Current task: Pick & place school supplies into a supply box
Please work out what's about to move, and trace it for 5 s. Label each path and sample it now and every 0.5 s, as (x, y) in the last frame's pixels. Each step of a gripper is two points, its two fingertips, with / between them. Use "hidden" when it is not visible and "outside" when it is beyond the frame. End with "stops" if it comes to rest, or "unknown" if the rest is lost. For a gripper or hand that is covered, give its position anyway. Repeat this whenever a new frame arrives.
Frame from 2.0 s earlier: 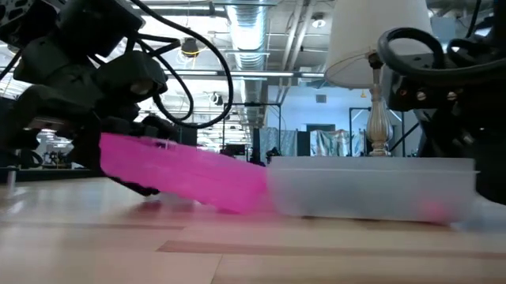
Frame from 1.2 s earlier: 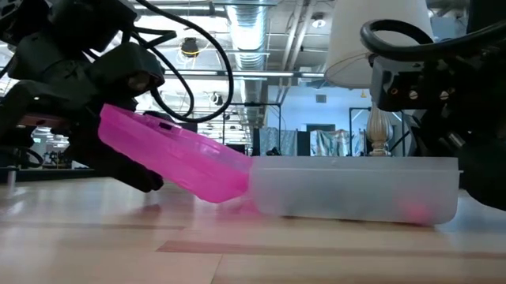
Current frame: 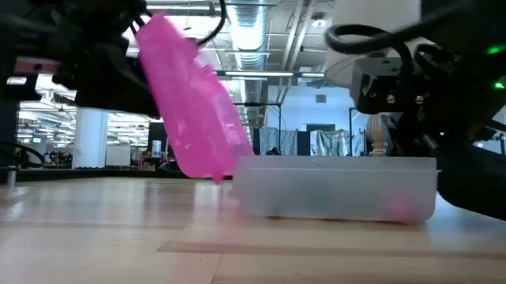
translucent supply box with pink lid: (283, 147) (268, 138) (265, 136) (277, 141) (278, 150) (277, 159) (277, 168) (268, 169) (264, 169) (290, 169) (288, 169)
robot's left gripper: (181, 113)/(174, 115) (187, 89)/(180, 89) (187, 63)/(178, 62) (220, 76)/(215, 75) (222, 92)/(217, 91) (222, 106)/(217, 105) (217, 114)/(212, 113) (217, 114)/(212, 113) (219, 115)/(214, 114) (215, 138)/(212, 140) (215, 143)/(212, 143)
robot's right gripper: (377, 191)/(377, 191) (351, 191)/(351, 191) (346, 181)/(346, 181) (347, 182)/(347, 182) (363, 117)/(363, 117) (310, 120)/(310, 120) (310, 138)/(310, 138) (301, 143)/(301, 143) (297, 141)/(297, 141) (341, 131)/(341, 131) (359, 138)/(359, 138)

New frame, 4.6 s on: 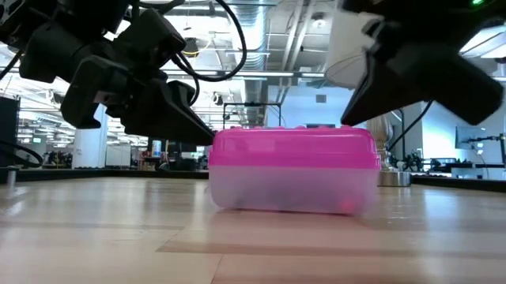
translucent supply box with pink lid: (294, 170) (287, 169) (279, 169) stops
robot's left gripper: (215, 139)/(212, 140) (214, 144)/(210, 144) (207, 149)/(202, 148) (205, 149)/(200, 148) (206, 149)/(200, 148) (206, 149)/(201, 148) (206, 149)/(201, 148) (223, 67)/(221, 66) outside outside (115, 14)/(113, 11)
robot's right gripper: (342, 125)/(342, 125) (356, 142)/(356, 142) (329, 153)/(329, 153) (325, 154)/(325, 154) (322, 154)/(322, 154) (321, 155)/(321, 155) (320, 155)/(320, 155) (351, 70)/(351, 70) outside outside outside

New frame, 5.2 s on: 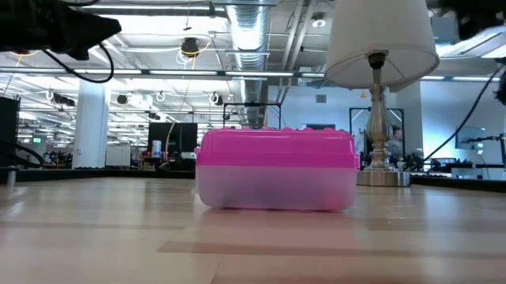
robot's left gripper: (120, 26)/(119, 24) (122, 23)/(119, 20) (130, 48)/(128, 46) (129, 58)/(126, 57) (121, 34)/(117, 32) (128, 65)/(124, 64) (131, 72)/(128, 70) stops
robot's right gripper: outside outside (405, 29)/(405, 29) (412, 56)/(412, 56) (412, 58)/(412, 58) (404, 69)/(404, 69) stops

